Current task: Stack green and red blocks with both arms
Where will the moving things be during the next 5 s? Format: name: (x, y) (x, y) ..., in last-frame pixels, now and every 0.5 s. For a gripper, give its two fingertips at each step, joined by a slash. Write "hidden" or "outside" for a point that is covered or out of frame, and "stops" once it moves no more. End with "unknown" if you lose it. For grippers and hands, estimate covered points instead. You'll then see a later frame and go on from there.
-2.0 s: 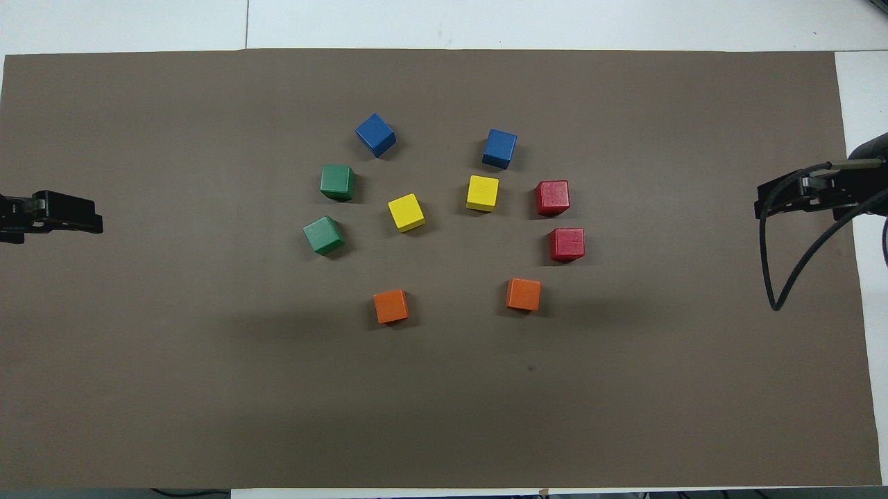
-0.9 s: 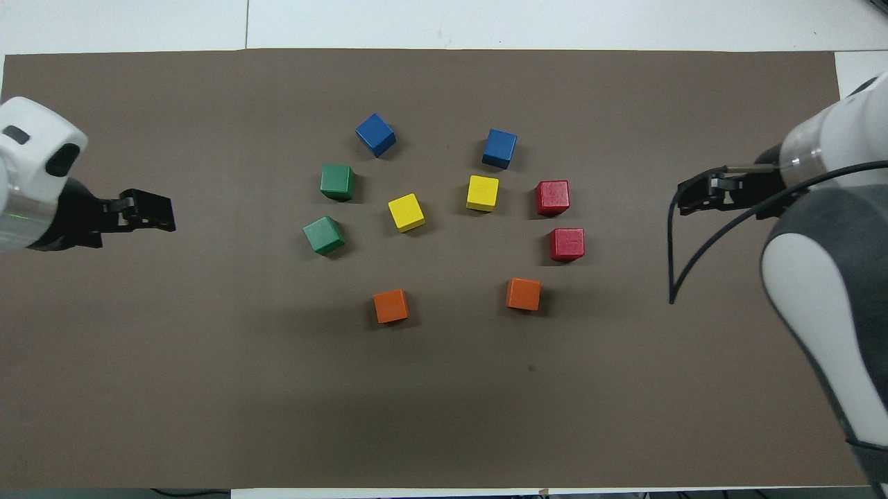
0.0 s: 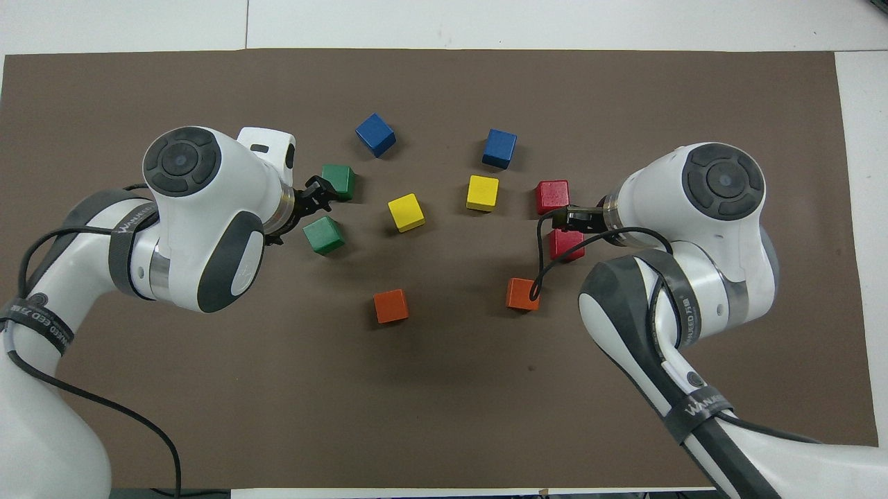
green block: (323, 236) (323, 236) (323, 236) (325, 237) (225, 229) (108, 236) (110, 243) (115, 243) (115, 243) (115, 243) hidden
red block: (566, 244) (566, 244) (566, 244) (561, 244) (644, 213) (728, 198) (715, 204) (705, 216) stops
robot's left gripper: (325, 200)/(285, 233) (336, 201)/(299, 234) (336, 209)/(300, 240) (332, 219)/(311, 237) (228, 204)/(200, 214) (124, 227)/(95, 229) (126, 234)/(97, 235) (130, 235)/(99, 235) (125, 224)/(74, 225) (176, 165)/(120, 178) (280, 154)/(227, 169)
robot's right gripper: (618, 238)/(565, 232) (609, 238)/(558, 232) (584, 236)/(536, 230) (577, 235)/(541, 231) (657, 195)/(625, 198) (747, 184)/(715, 187) (728, 193)/(697, 194) (721, 203)/(692, 204) (718, 208)/(689, 208) (724, 209)/(683, 209) (739, 184)/(685, 185)

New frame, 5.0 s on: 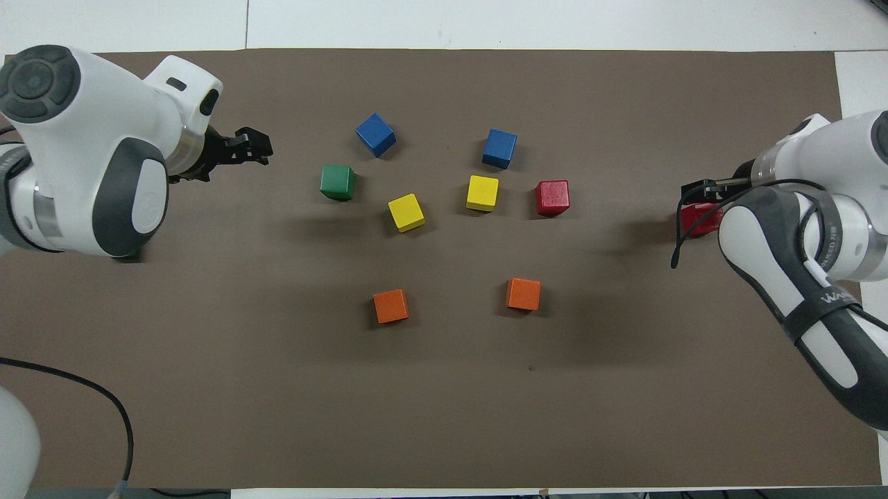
green block: (337, 182) (337, 182) (337, 182) (337, 182) (337, 183) (248, 162) (129, 200) (72, 225) (85, 231) (92, 236) (93, 237)
red block: (552, 197) (552, 197) (552, 197) (552, 197) (552, 197) (556, 195) (626, 159) (726, 176) (729, 195) (726, 206) (722, 209)
robot's left gripper: (280, 154)/(227, 169) (349, 168)/(300, 171) (351, 173)/(303, 169) (356, 180)/(313, 174) (349, 180)/(322, 177) (268, 160)/(238, 158) (150, 200)/(120, 195) (92, 223)/(60, 221) (102, 230)/(72, 229) (110, 233)/(81, 233) (110, 233)/(80, 233)
robot's right gripper: (739, 184)/(685, 185) (603, 176)/(547, 170) (589, 170)/(537, 163) (580, 184)/(532, 177) (577, 198)/(533, 192) (572, 196)/(544, 194) (640, 159)/(609, 161) (743, 172)/(711, 176) (752, 201)/(720, 205) (742, 206)/(711, 210) (740, 208)/(709, 212)

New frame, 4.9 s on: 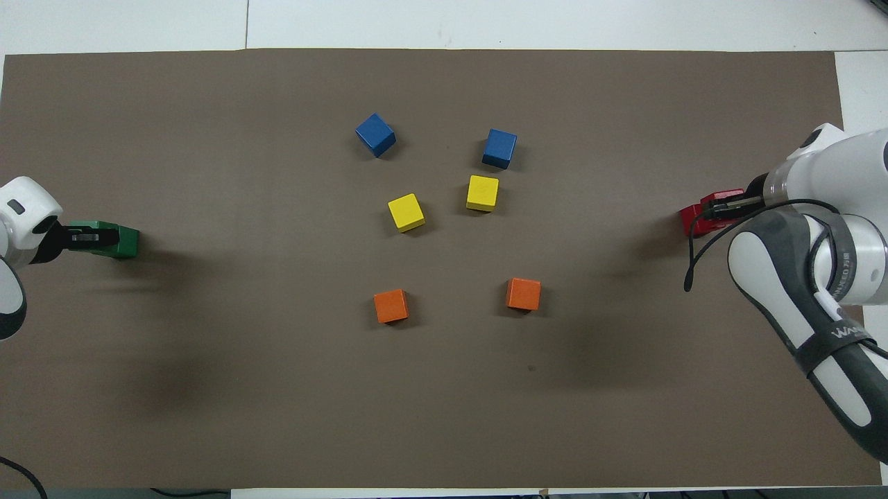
robot's left gripper: (110, 233)/(80, 233) (118, 231)/(66, 231) (84, 211)/(28, 210) (53, 214)/outside (59, 225)/outside (86, 227)/(16, 232) (66, 218)/outside (47, 213)/outside (64, 215)/outside stops

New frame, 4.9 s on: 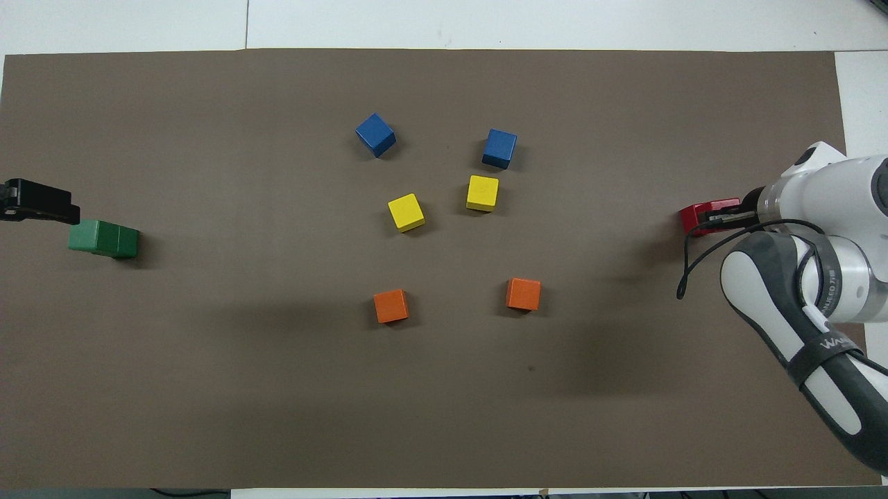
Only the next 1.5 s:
robot's right gripper: (740, 216)/(703, 220) (752, 212)/(699, 218) (754, 190)/(696, 193) (817, 219)/(742, 221)

